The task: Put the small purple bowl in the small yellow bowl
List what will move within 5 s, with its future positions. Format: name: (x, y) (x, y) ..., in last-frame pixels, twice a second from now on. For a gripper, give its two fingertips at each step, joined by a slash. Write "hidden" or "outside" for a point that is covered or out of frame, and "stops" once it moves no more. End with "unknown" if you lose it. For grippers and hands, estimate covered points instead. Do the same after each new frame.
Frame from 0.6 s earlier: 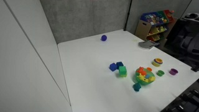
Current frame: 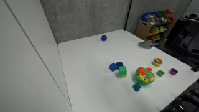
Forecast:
gripper: outside outside outside/(198, 42) outside/(194, 47) outside/(193, 49) outside/(194, 50) outside/(189, 54) (194, 61)/(183, 61) (192, 66)/(181, 66) (185, 68)/(176, 69) (180, 69)/(171, 71)

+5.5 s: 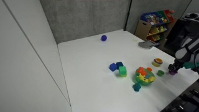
small purple bowl: (173, 72) (171, 65) (169, 58) (165, 54) (164, 56) (162, 58) (161, 58) (159, 59) (159, 60) stops
gripper: (176, 71)/(170, 72) (174, 65)/(169, 66) (171, 57)/(165, 57) (169, 54)/(163, 54) (167, 56)/(161, 56) (165, 58)/(160, 58) (164, 58)/(158, 58) (163, 58)/(157, 59) (163, 57)/(155, 58) (164, 54)/(155, 55) (170, 51)/(162, 53)

